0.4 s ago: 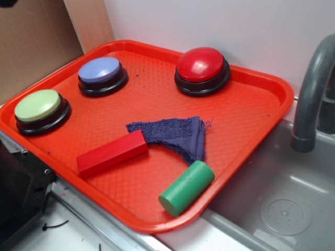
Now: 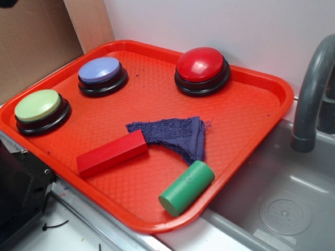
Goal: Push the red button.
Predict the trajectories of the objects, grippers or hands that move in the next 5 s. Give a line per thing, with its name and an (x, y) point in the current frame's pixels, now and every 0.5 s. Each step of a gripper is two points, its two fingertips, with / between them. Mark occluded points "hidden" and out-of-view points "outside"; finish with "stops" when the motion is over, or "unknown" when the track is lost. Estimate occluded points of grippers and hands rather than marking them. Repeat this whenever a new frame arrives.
robot's right gripper: outside/(13, 4) (90, 26)/(118, 40) (136, 50)/(164, 64) (159, 55)/(188, 71) (172, 56)/(200, 72) (173, 62)/(199, 79) (165, 47)/(192, 64) (156, 28)/(184, 43) (169, 66)/(194, 85) (175, 73)/(199, 93) (165, 39)/(191, 55)

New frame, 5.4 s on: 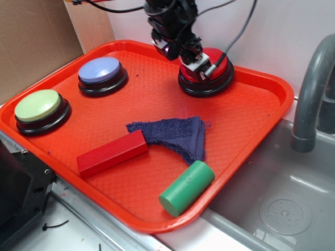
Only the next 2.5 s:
robot's right gripper: (176, 54)/(202, 70) (185, 56)/(210, 74) (161, 34)/(188, 51) (133, 29)/(162, 42) (110, 18)/(140, 30) (92, 17)/(122, 27)

